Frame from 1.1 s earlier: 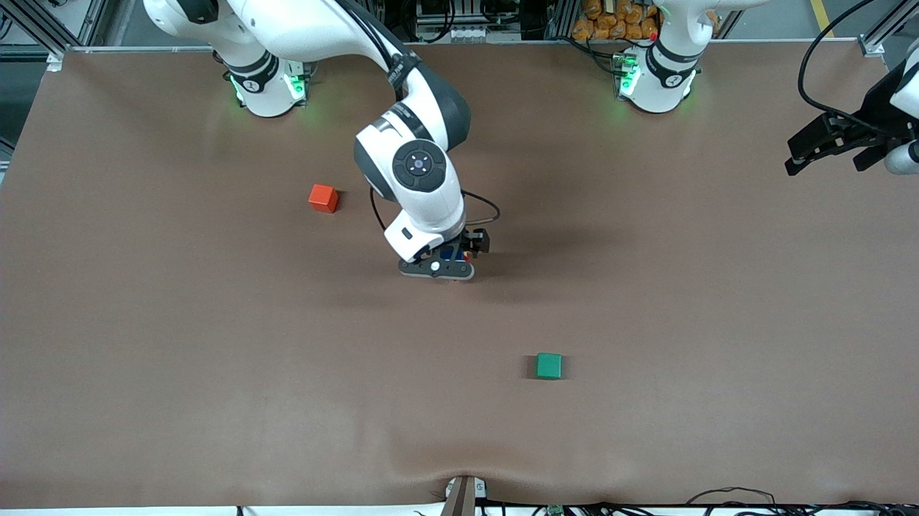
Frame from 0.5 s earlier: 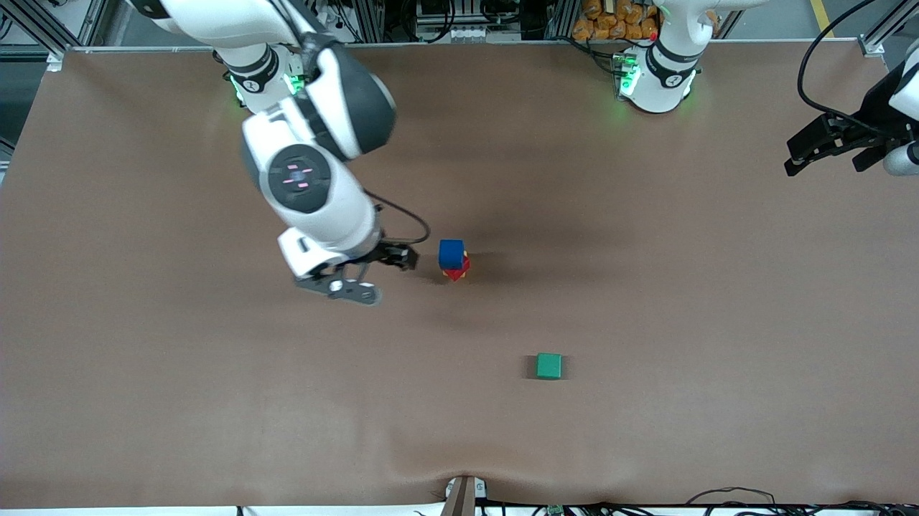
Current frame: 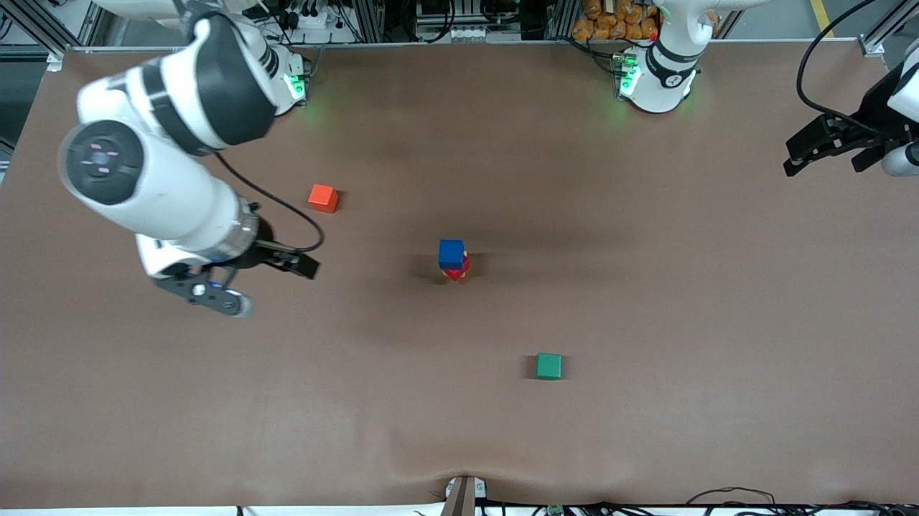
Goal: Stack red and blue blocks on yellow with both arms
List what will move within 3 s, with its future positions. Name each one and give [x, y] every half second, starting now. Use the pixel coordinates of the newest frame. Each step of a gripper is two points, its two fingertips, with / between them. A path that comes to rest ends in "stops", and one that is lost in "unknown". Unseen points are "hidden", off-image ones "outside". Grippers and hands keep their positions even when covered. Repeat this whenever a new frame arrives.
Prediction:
robot's right gripper: [264, 254]/[312, 272] [173, 247]/[225, 260] [83, 209]/[143, 213] [58, 180]/[122, 182] [56, 155]/[117, 159] [20, 157]/[84, 158] [11, 163]/[78, 163]

